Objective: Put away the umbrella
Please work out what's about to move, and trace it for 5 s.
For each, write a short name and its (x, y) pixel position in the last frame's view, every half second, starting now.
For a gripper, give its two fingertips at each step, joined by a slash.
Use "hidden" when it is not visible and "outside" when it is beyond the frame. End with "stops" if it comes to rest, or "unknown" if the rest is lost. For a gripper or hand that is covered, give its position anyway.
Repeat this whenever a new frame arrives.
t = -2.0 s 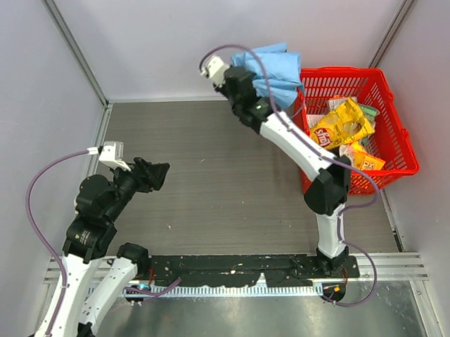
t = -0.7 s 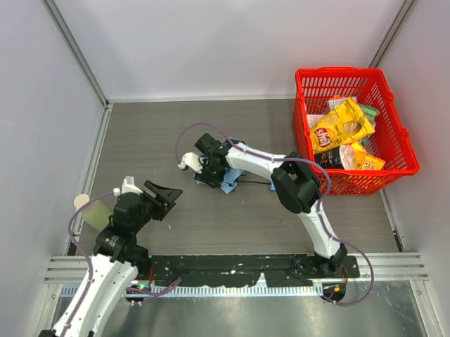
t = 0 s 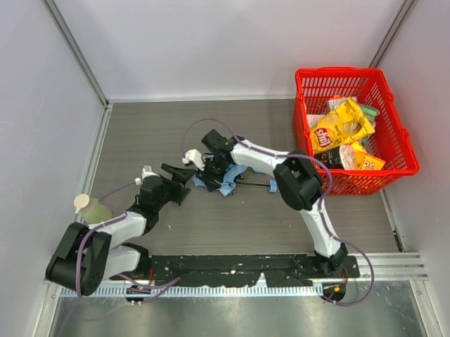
light blue folding umbrella: (226, 175) (228, 175) (231, 176) (232, 179) (233, 182) (236, 187) (234, 190) (232, 193) (234, 181) (231, 167) (225, 157)
robot's left gripper: (189, 188)/(194, 170) (196, 180)/(200, 165) (203, 181)/(205, 167) (207, 174)/(208, 169) (206, 176)/(207, 172) (210, 184)/(211, 181) (210, 184)/(211, 182) (209, 186)/(210, 185) stops
robot's right gripper: (211, 194)/(211, 187) (211, 193)/(212, 187) (213, 195)/(214, 189) (214, 194)/(216, 187) (213, 197)/(218, 186) (213, 197)/(222, 183) (203, 188)/(212, 177) (190, 191)/(196, 180) (214, 242)/(218, 220) (230, 207)/(236, 188) (231, 188)/(232, 180)

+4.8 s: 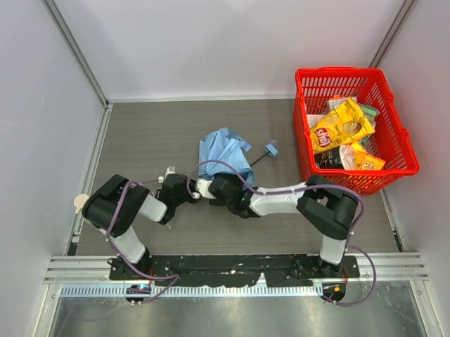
light blue folding umbrella: (226, 157) (223, 157) (217, 160) (217, 162) (221, 164) (221, 172) (222, 175) (201, 182) (197, 181) (197, 180) (207, 184)
robot's left gripper: (211, 187)/(211, 186) (208, 186)/(209, 185) (192, 195)/(202, 183) (183, 199)/(195, 186) (189, 193)/(204, 186) (202, 190)/(219, 188) (203, 166)/(223, 163) (178, 162)/(201, 160) (179, 170)/(198, 168) (204, 208)/(216, 204) (193, 195)/(208, 192)
robot's right gripper: (230, 192)/(234, 178) (226, 187)/(226, 187) (219, 195)/(219, 194) (218, 206)/(222, 195) (213, 204)/(221, 193) (248, 181)/(264, 176) (248, 189)/(252, 189) (195, 203)/(202, 204) (230, 132)/(239, 132) (218, 151)/(218, 151) (243, 184)/(244, 184)

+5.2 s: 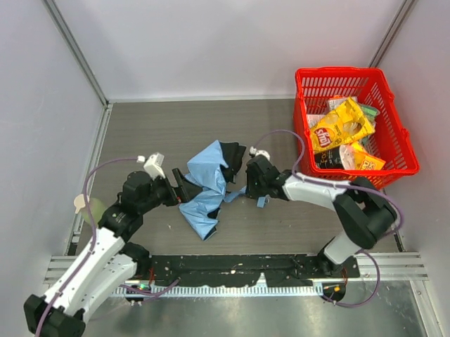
light blue folding umbrella: (212, 185) (214, 180) (214, 178) (214, 177) (216, 176) (216, 173) (216, 172) (218, 170) (220, 167) (222, 164) (216, 160)
robot's left gripper: (185, 191)/(202, 188) (155, 195)/(175, 183) (154, 202)/(173, 188) (161, 204)/(178, 191) (180, 202)/(193, 188) (181, 206)/(189, 193) (193, 197)/(198, 188) (203, 185)/(203, 185) stops
robot's right gripper: (246, 192)/(249, 192) (206, 243)/(214, 221) (203, 233)/(206, 218) (205, 202)/(205, 201) (207, 184)/(207, 184) (217, 177)/(217, 177) (216, 175)/(216, 175) (214, 182)/(215, 182) (211, 193)/(224, 176) (209, 204)/(216, 183) (213, 178)/(218, 158)

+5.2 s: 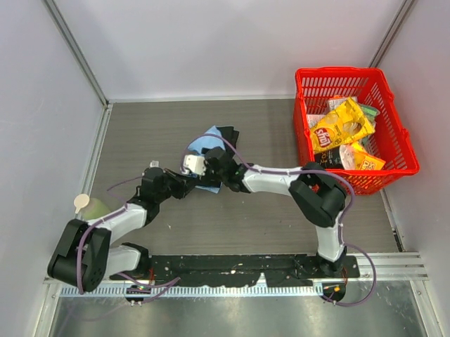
light blue folding umbrella: (213, 158) (207, 156) (212, 164) (216, 173) (220, 181) (223, 182) (229, 183) (231, 181) stops
robot's left gripper: (199, 180)/(199, 180) (192, 185)/(197, 174) (185, 183)/(194, 168) (191, 204)/(199, 183) (198, 193)/(205, 172) (211, 178)/(212, 176) (206, 186)/(206, 185) (208, 191)/(208, 190) (207, 191)/(207, 190) (199, 198)/(209, 178) (194, 197)/(204, 181)
robot's right gripper: (211, 176)/(215, 156) (206, 173)/(208, 165) (207, 179)/(211, 173) (211, 192)/(214, 188) (213, 197)/(216, 194) (217, 198)/(220, 196) (221, 203)/(235, 189) (210, 204)/(222, 185) (213, 193)/(219, 185) stops

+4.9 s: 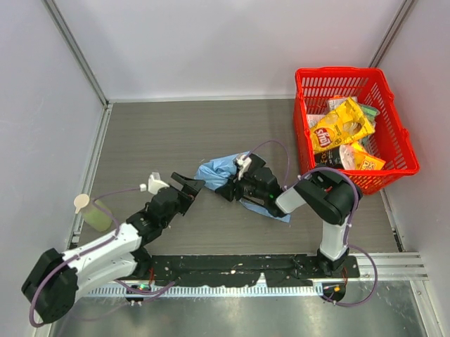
light blue folding umbrella: (231, 178) (231, 178) (232, 178) (233, 181) (233, 183) (232, 187) (231, 187) (229, 185) (225, 186) (226, 188) (223, 191)
robot's left gripper: (193, 197)/(203, 181) (206, 190)/(215, 174) (213, 179)/(215, 175) (213, 180)/(215, 178) (210, 188)/(211, 184) (207, 190)/(208, 187) (204, 193)/(205, 189) (195, 200)/(204, 183) (199, 196)/(209, 178) (204, 190)/(209, 181) (206, 189)/(209, 183)
robot's right gripper: (216, 192)/(221, 187) (213, 192)/(218, 188) (214, 189)/(219, 185) (219, 198)/(231, 190) (216, 204)/(230, 185) (210, 198)/(220, 178) (209, 199)/(216, 190) (212, 195)/(215, 191) (211, 196)/(214, 192) (212, 198)/(214, 195) (215, 197)/(222, 193)

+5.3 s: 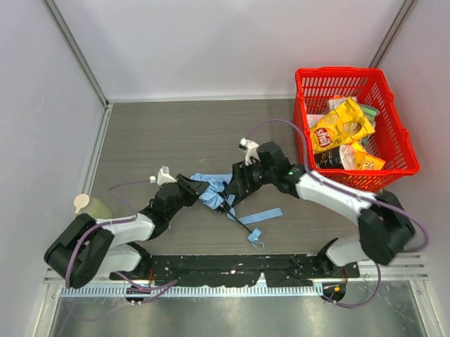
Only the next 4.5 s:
light blue folding umbrella: (221, 192) (219, 189) (217, 187) (215, 185) (217, 190) (217, 190) (217, 188) (218, 171) (218, 160) (212, 189)
robot's left gripper: (204, 187)/(207, 183) (202, 177)/(206, 175) (203, 178)/(207, 177) (202, 178)/(205, 176) (205, 181)/(208, 180) (206, 181)/(207, 179) (202, 185)/(204, 182) (201, 181)/(203, 177) (203, 159)/(204, 156) (193, 186)/(195, 184)
robot's right gripper: (226, 192)/(237, 187) (240, 216)/(249, 211) (228, 217)/(233, 213) (227, 211)/(234, 205) (227, 210)/(233, 205) (230, 209)/(232, 207) (250, 181)/(250, 181) (244, 139)/(244, 139) (242, 115)/(243, 114) (236, 175)/(244, 168)

